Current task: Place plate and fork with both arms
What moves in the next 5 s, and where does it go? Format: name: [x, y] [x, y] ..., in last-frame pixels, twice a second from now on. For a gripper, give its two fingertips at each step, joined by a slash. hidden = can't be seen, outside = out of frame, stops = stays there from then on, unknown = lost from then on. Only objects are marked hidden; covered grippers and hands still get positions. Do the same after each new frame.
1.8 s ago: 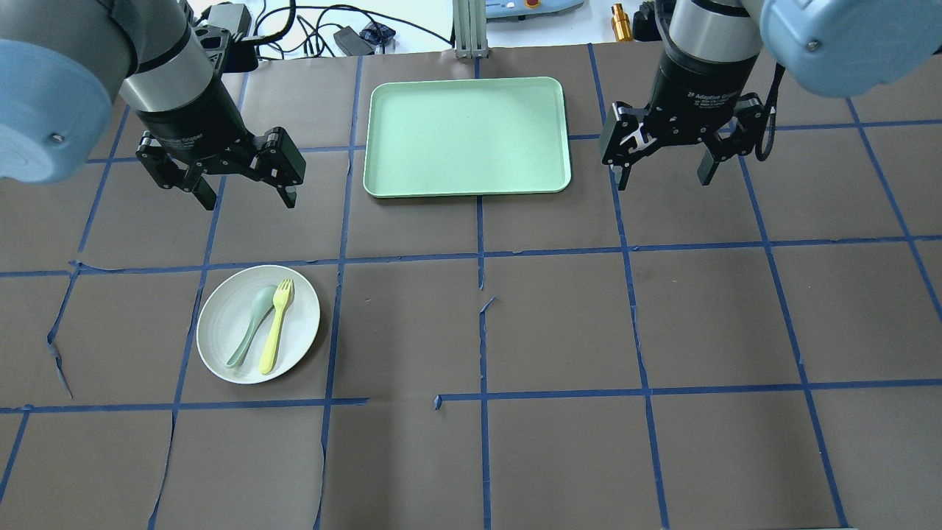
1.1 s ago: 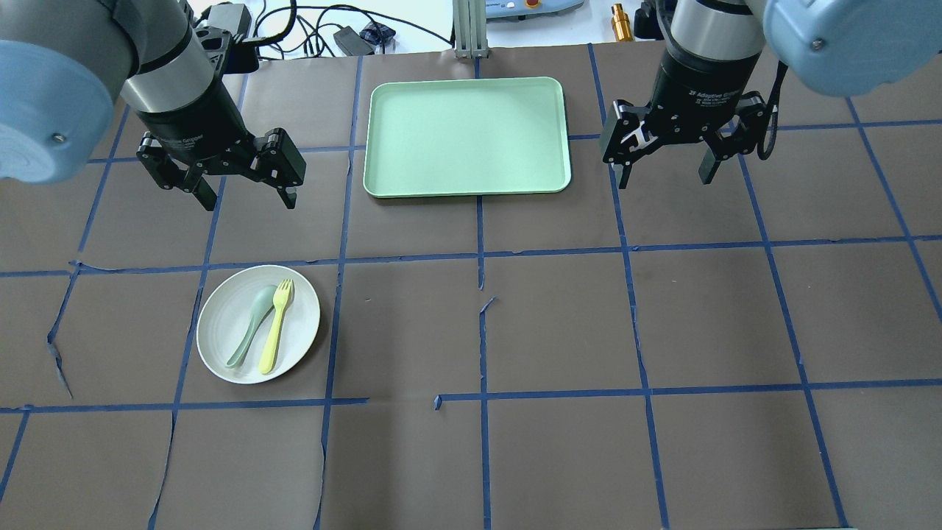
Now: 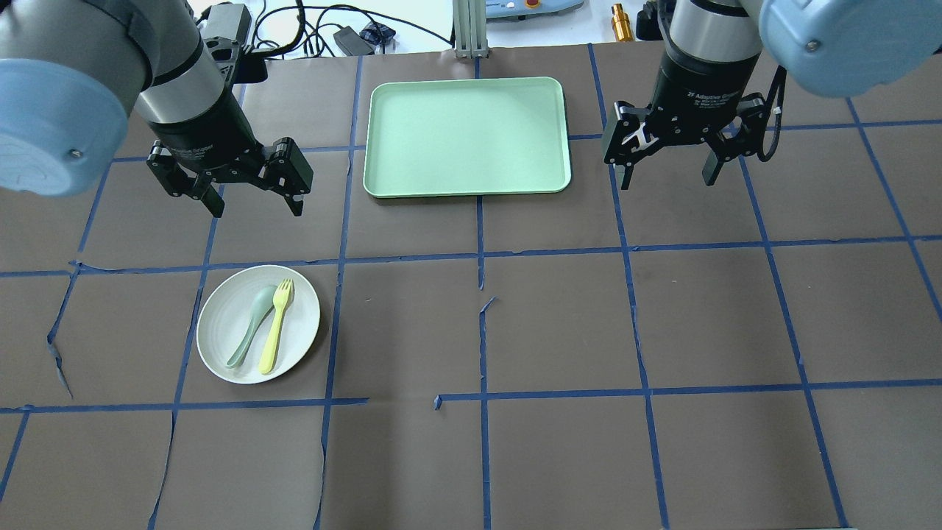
white plate: [258, 324] [258, 324] [258, 324] [258, 324] [258, 324] [258, 324] [258, 324] [256, 326] [254, 326] [274, 297] [331, 231]
yellow fork: [275, 327] [275, 327] [275, 327] [275, 327] [275, 327] [275, 327] [275, 327] [273, 331] [269, 335] [292, 306] [348, 237]
pale green spoon: [252, 325] [252, 325] [252, 325] [252, 325] [252, 325] [252, 325] [252, 325] [250, 329] [245, 330] [267, 304] [325, 241]
robot's left gripper: [225, 212]/[298, 211] [228, 220]/[300, 218] [209, 220]/[279, 224] [149, 234]/[212, 243] [145, 273]/[196, 284] [171, 303]/[211, 313] [185, 321]/[216, 329] [203, 331]/[211, 332] [202, 315]/[204, 315] [219, 294]/[221, 294] [270, 246]/[272, 245]
robot's right gripper: [627, 183]/[704, 180] [625, 185]/[702, 182] [627, 187]/[703, 184] [626, 190]/[702, 187] [625, 198]/[700, 194] [625, 207]/[699, 204] [624, 212]/[698, 208] [624, 209]/[698, 205] stops

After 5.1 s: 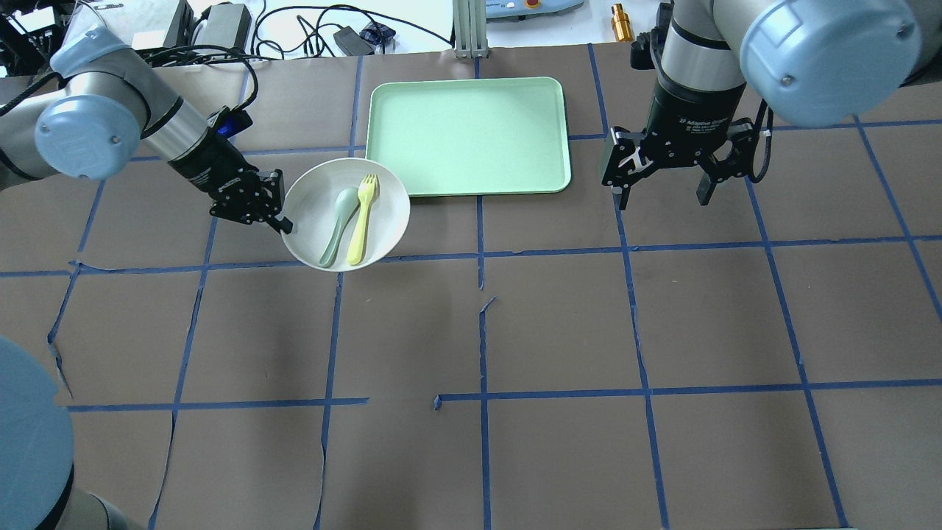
white plate: [346, 213] [408, 159] [447, 133] [463, 127] [470, 133] stops
yellow fork: [362, 219] [421, 162] [458, 137] [473, 130] [480, 136] stops
pale green spoon: [340, 225] [401, 169] [440, 144] [456, 137] [464, 142] stops
robot's left gripper: [287, 231]/[290, 231] [354, 178]/[356, 177] [400, 158]/[402, 157] [416, 152]/[418, 151] [426, 158]/[429, 156] [402, 155]/[439, 134] [346, 168]/[395, 155] [272, 198]/[335, 198] [228, 214]/[301, 218] [220, 219]/[296, 223] [223, 226]/[298, 230]
robot's right gripper: [625, 204]/[698, 200] [624, 206]/[698, 202] [624, 207]/[699, 203] [625, 207]/[699, 203] [625, 206]/[700, 202] [624, 204]/[699, 200] [616, 198]/[690, 196] [597, 189]/[667, 187] [539, 183]/[600, 180] [513, 169]/[567, 169] [495, 123]/[545, 125]

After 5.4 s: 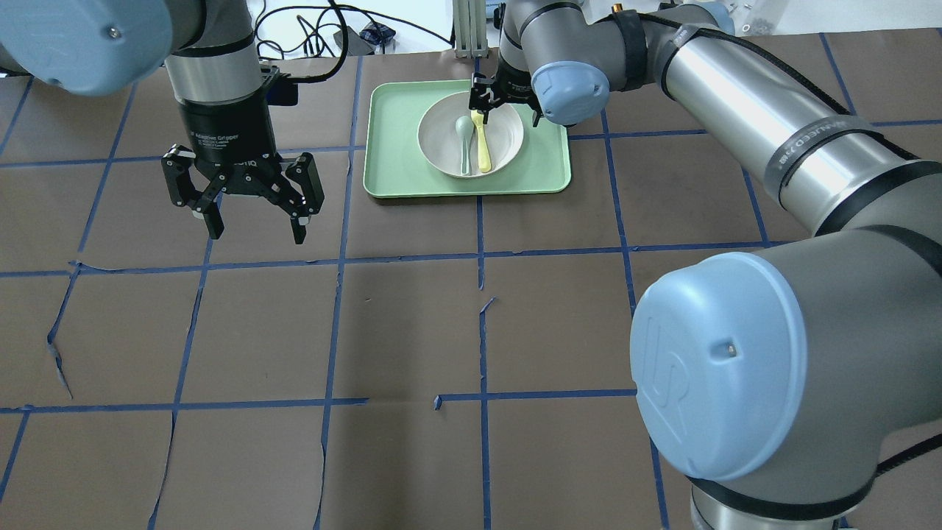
yellow fork: [481, 137] [481, 137] [481, 137] [481, 137] [481, 137] [481, 137] [481, 137] [480, 132] [477, 120] [514, 104] [534, 113]
robot's right gripper: [490, 117]/[534, 120] [478, 121]/[513, 122] [477, 130]/[510, 129] [476, 135]/[506, 133] [474, 144]/[503, 142] [477, 148]/[500, 146] [476, 153]/[499, 151] [485, 154]/[491, 154] [482, 144]/[488, 144] [509, 123]/[515, 123] [539, 134]/[545, 134]

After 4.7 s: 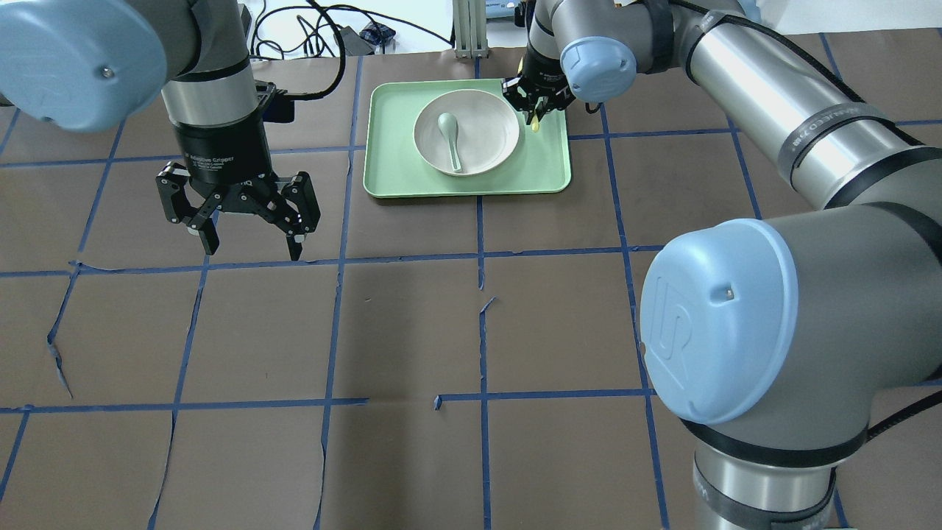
yellow fork: [530, 97] [536, 121] [536, 130] stops
robot's left gripper: [218, 251]/[294, 256] [219, 252]/[296, 257] [220, 261]/[296, 265] [219, 264]/[296, 268] [218, 258]/[295, 261] [223, 236]/[299, 239] [230, 214]/[304, 216] [240, 195]/[313, 194] [238, 176]/[314, 170] [266, 182]/[341, 178] [282, 183]/[356, 179]
robot's right gripper: [531, 119]/[537, 119] [535, 147]/[540, 147] [532, 150]/[539, 150] [521, 143]/[558, 144] [550, 139]/[605, 136] [607, 133]/[678, 123] [630, 147]/[709, 132] [604, 167]/[678, 158] [616, 189]/[658, 182] [609, 173]/[683, 160] [611, 154]/[686, 141]

